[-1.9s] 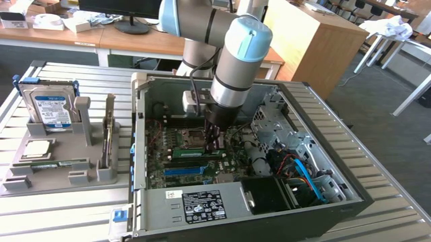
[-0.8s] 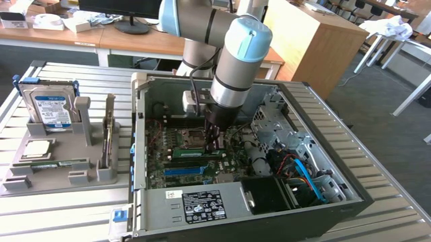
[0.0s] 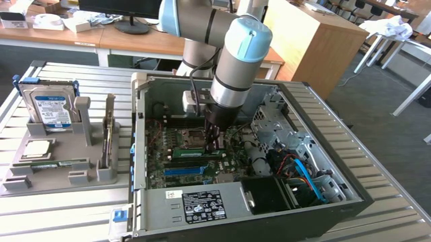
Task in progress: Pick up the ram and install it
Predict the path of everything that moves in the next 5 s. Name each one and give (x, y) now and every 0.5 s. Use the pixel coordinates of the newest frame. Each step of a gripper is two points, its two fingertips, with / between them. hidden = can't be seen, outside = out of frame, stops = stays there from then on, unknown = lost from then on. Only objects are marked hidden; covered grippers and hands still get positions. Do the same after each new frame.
gripper: (206, 153)/(207, 154) (206, 151)/(207, 156) (206, 150)/(207, 157) (206, 150)/(207, 157) (207, 148)/(208, 154) (208, 144)/(209, 150) (209, 139)/(211, 146) (210, 134)/(212, 141) (212, 129)/(214, 136) (213, 124)/(215, 130) (215, 119)/(217, 125)

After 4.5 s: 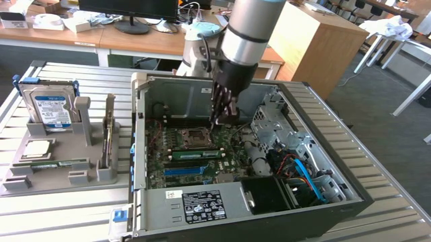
gripper: (213, 124)/(215, 130) (215, 119)/(217, 125) (216, 115)/(218, 121) (217, 110)/(219, 117) (218, 110)/(219, 116) (218, 110)/(220, 116) stops

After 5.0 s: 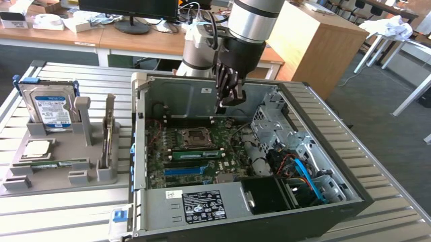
gripper: (219, 112)/(219, 113) (219, 113)/(219, 113) (219, 113)/(219, 113) (221, 113)/(221, 113) (225, 113)/(225, 113) (230, 113)/(230, 113) (233, 113)/(233, 113) stops

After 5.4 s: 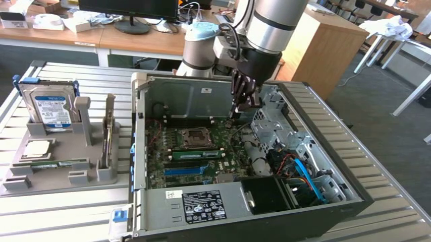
gripper: (234, 118)/(234, 118) (233, 119)/(233, 119) (233, 120)/(233, 120) (233, 121)/(233, 121) (232, 122)/(232, 122) (232, 123)/(232, 123) stops

